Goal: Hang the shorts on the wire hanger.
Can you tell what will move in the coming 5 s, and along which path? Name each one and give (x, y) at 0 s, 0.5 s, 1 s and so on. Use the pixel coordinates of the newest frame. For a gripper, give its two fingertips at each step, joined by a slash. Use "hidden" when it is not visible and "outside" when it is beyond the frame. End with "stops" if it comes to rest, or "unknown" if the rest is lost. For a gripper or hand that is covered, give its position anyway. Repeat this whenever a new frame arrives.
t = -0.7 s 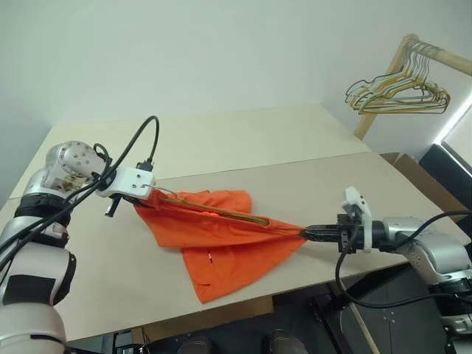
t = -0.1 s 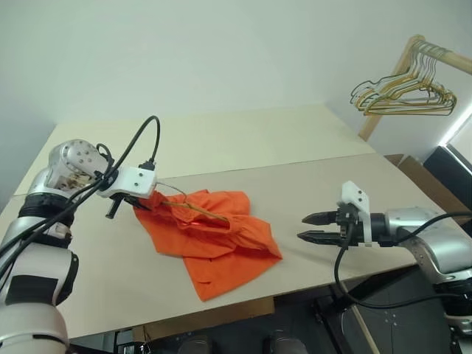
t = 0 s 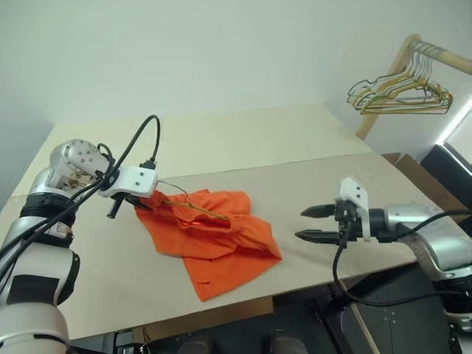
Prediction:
orange shorts: (212, 237) (220, 236) (227, 234) (229, 229) (238, 236) (274, 237) (333, 207) (392, 203) (410, 209) (423, 216) (430, 219)
gold wire hanger: (192, 206) (203, 203) (213, 198) (222, 188) (241, 193) (296, 185) (376, 141) hidden hidden hidden hidden
left gripper: (156, 204)/(152, 209) (166, 201)/(163, 205) (175, 196)/(172, 200) (179, 187)/(177, 192) (192, 158)/(186, 193) (192, 127)/(201, 166) (219, 99)/(239, 131) (224, 78)/(247, 107) (235, 78)/(254, 107) (229, 78)/(249, 110) (226, 80)/(246, 112)
right gripper: (300, 214)/(294, 234) (276, 215)/(272, 231) (257, 215)/(255, 227) (261, 212)/(260, 217) (279, 226)/(276, 231) (319, 228)/(316, 232) (366, 199)/(363, 204) outside outside outside outside

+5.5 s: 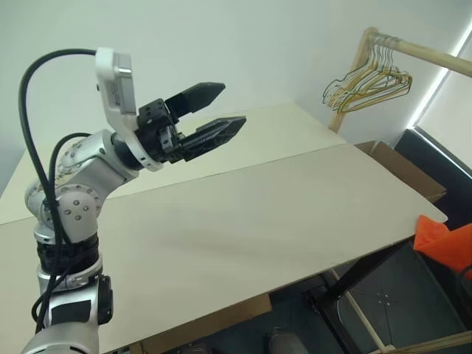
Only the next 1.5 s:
orange shorts: (446, 244) (444, 242) (431, 240) hidden
left gripper: (226, 86)/(246, 118) (219, 91)/(241, 123) (199, 119)/(223, 149) (167, 161)/(196, 190)
right gripper: outside outside (408, 75)/(392, 83) (301, 146)/(280, 173)

